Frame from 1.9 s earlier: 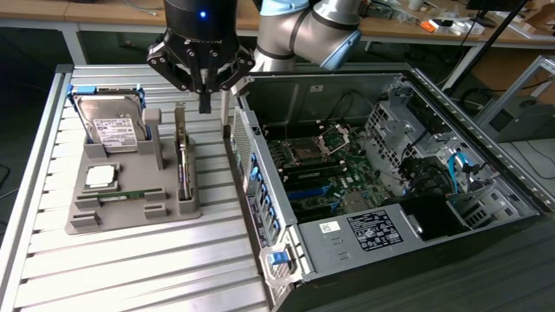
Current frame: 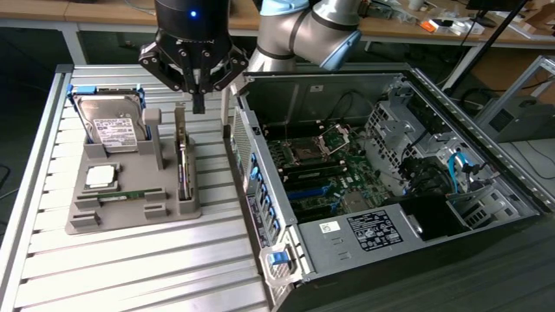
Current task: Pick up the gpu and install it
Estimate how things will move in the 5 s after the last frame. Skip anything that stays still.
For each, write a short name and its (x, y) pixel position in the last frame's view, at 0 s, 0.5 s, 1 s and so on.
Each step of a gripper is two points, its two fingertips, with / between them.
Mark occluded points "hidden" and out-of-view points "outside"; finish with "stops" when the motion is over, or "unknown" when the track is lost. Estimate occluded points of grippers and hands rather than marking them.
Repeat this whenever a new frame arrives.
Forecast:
black two-finger gripper: (197, 113)/(201, 113) (194, 113)/(198, 113) (192, 113)/(196, 113) (189, 113)/(194, 113) (187, 114)/(191, 114) (184, 114)/(189, 114) (182, 114)/(186, 114) (180, 114)/(184, 114) (178, 114)/(182, 114) stops

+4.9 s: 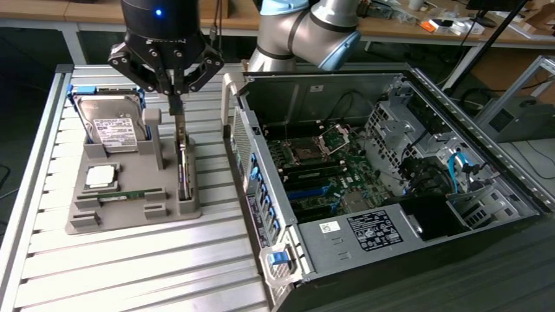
black two-finger gripper: (174, 114)/(179, 114) (172, 114)/(176, 114) (170, 114)/(174, 114) (167, 114)/(172, 114) (166, 114)/(170, 114) (163, 115)/(168, 115) (161, 115)/(166, 115) (159, 115)/(163, 115) stops

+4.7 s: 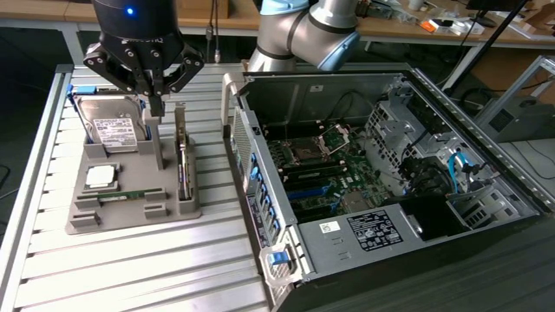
black two-finger gripper: (155, 115)/(160, 115) (155, 115)/(160, 115) (150, 115)/(165, 115) (144, 115)/(172, 115) (140, 115)/(175, 115) (140, 116)/(176, 116) (140, 117)/(176, 116) (140, 119)/(177, 118) stops

